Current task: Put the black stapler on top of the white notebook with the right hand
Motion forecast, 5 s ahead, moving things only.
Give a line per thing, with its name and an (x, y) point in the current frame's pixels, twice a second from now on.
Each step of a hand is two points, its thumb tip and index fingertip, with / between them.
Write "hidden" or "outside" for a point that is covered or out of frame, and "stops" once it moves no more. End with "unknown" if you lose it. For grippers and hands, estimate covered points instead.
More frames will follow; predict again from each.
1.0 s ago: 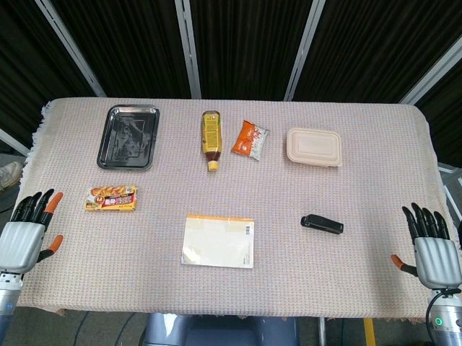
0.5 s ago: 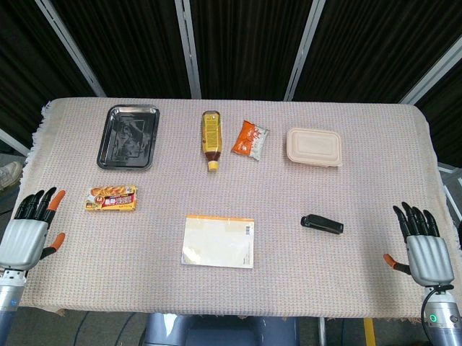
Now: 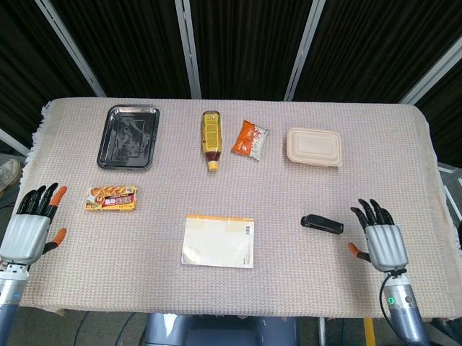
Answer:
black stapler: (322, 224) (322, 224) (322, 224) (323, 225) (322, 225) (308, 227) (273, 238) (240, 242) (220, 246) (214, 246) (214, 246)
left robot hand: (65, 228)/(66, 187) (64, 230)/(65, 187) (65, 229)/(67, 187) (66, 230)/(68, 187) (66, 230)/(69, 187) (68, 229)/(70, 187) (65, 229)/(67, 186) (62, 227)/(62, 185) (59, 226)/(58, 183) stops
right robot hand: (349, 244)/(351, 208) (322, 235)/(322, 202) (316, 229)/(317, 203) (319, 228)/(321, 213) (317, 230)/(320, 217) (304, 232)/(306, 218) (269, 244)/(269, 226) (238, 249)/(233, 229) (217, 252)/(211, 231) (211, 252)/(204, 231) (213, 253)/(196, 218)

